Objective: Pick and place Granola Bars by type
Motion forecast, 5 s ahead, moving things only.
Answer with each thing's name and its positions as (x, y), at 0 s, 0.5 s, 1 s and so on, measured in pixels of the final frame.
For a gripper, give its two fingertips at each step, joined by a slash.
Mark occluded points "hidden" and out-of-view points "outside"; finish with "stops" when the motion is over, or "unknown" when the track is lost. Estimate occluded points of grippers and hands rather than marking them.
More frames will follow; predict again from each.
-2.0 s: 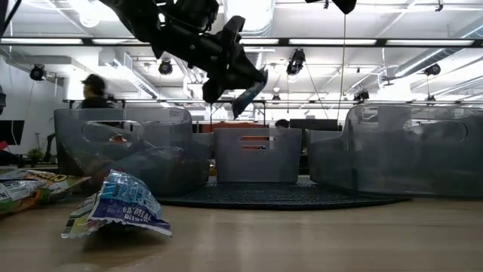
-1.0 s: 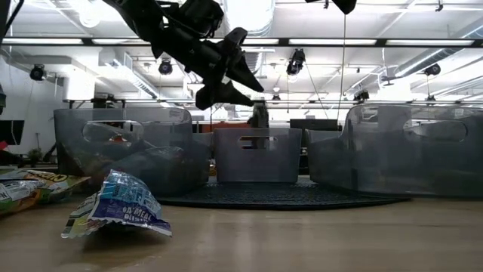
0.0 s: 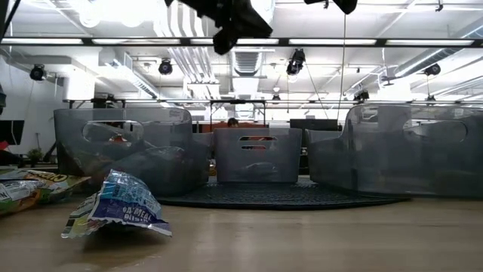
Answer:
robot's left gripper: (268, 34)/(269, 32) (237, 8)/(237, 8) (211, 17)/(211, 17) (211, 16)/(211, 16) (211, 17)/(211, 17) stops
robot's right gripper: (305, 2)/(305, 2) (312, 18)/(312, 18) (328, 45)/(329, 46) (344, 58)/(354, 64) (353, 91)/(369, 93) (348, 118)/(365, 121) (353, 136)/(369, 136) (361, 157)/(377, 158) (358, 164)/(374, 165) (348, 182)/(365, 183) (346, 179)/(351, 179)

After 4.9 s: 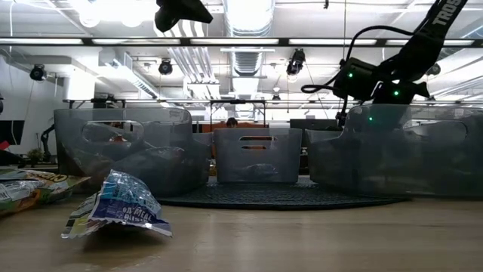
dark-wrapped granola bar: hidden hidden (285, 101) (280, 116) (274, 140) (267, 163) (264, 173) stops
robot's left gripper: (211, 20)/(211, 20) (211, 20)/(211, 20) (211, 20)/(211, 20) (211, 20)/(211, 20) (210, 21)/(210, 21) outside outside outside outside outside outside
robot's right gripper: (344, 180)/(353, 180) (344, 165)/(345, 165) (304, 121)/(305, 121) (263, 114)/(265, 115) (256, 127)/(262, 130) (266, 115)/(276, 120) (275, 84)/(283, 92) (306, 15)/(306, 24) outside outside outside

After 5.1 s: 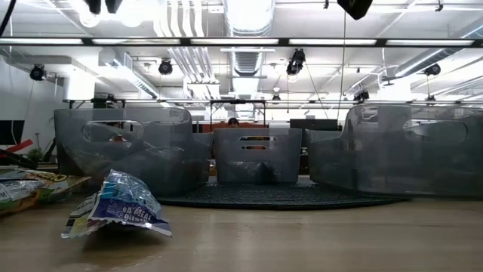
blue and purple oatmeal raisin bar: (118, 206) (118, 206) (118, 206) (118, 206) (119, 201) (177, 127) (234, 52) (257, 58) (258, 97) (256, 139) (255, 158)
robot's left gripper: (96, 10)/(96, 10) (138, 113)/(80, 110) (159, 155)/(90, 161) (150, 208)/(82, 217) (127, 224)/(115, 226) (158, 102)/(152, 102) (249, 15)/(248, 15) (255, 68)/(255, 68) (247, 112)/(247, 112) (245, 127)/(243, 128) (232, 102)/(232, 102)
robot's right gripper: outside outside outside outside outside outside outside outside (343, 10)/(343, 10) stops

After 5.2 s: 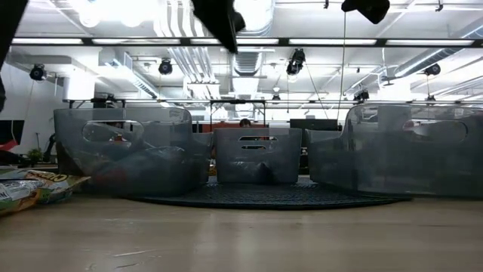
robot's left gripper: (232, 55)/(232, 54) outside outside outside outside outside outside outside stops
robot's right gripper: (342, 9)/(342, 9) (342, 9)/(342, 9) (340, 11)/(340, 11) (333, 37)/(333, 37) (328, 75)/(331, 77) (319, 110)/(334, 114) (323, 145)/(340, 144) (319, 163)/(333, 161) (326, 181)/(340, 179) (330, 177)/(332, 177) (322, 123)/(323, 124)

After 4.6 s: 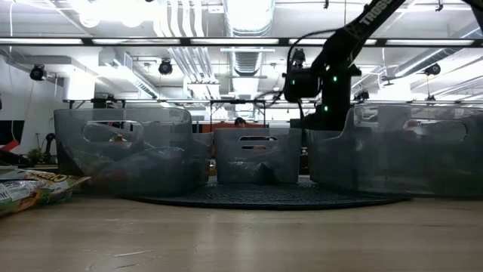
blue-wrapped granola bar: hidden (337, 104) (349, 125) (361, 147) (373, 169) stops
robot's left gripper: outside outside outside outside outside outside outside (178, 30)/(178, 30) (179, 67)/(178, 64) (194, 101)/(190, 102) (209, 133)/(205, 137)
robot's right gripper: (329, 172)/(331, 172) (319, 105)/(321, 106) (334, 60)/(335, 62) (346, 107)/(348, 110) (344, 92)/(350, 103) (353, 49)/(354, 57) (354, 26)/(354, 26) (350, 35)/(350, 35) (344, 34)/(344, 34) (344, 36)/(344, 36) (346, 38)/(346, 38)

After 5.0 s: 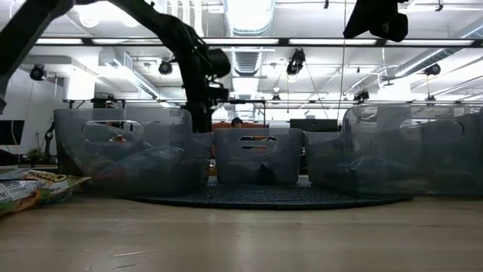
yellow-wrapped granola bar: hidden hidden hidden hidden hidden hidden (251, 12) (269, 2) (304, 1) (340, 20) (353, 40)
robot's left gripper: (209, 133)/(205, 137) (208, 150)/(204, 154) (211, 157)/(207, 161) (204, 168)/(201, 172) (199, 169)/(199, 170) (234, 93)/(234, 92) (258, 3)/(258, 1) outside outside outside (354, 49)/(355, 47)
robot's right gripper: (346, 38)/(346, 38) (346, 38)/(346, 38) (347, 38)/(347, 39) (347, 40)/(347, 40) (348, 40)/(348, 41) (345, 37)/(345, 37) (349, 13)/(349, 13) outside outside outside outside

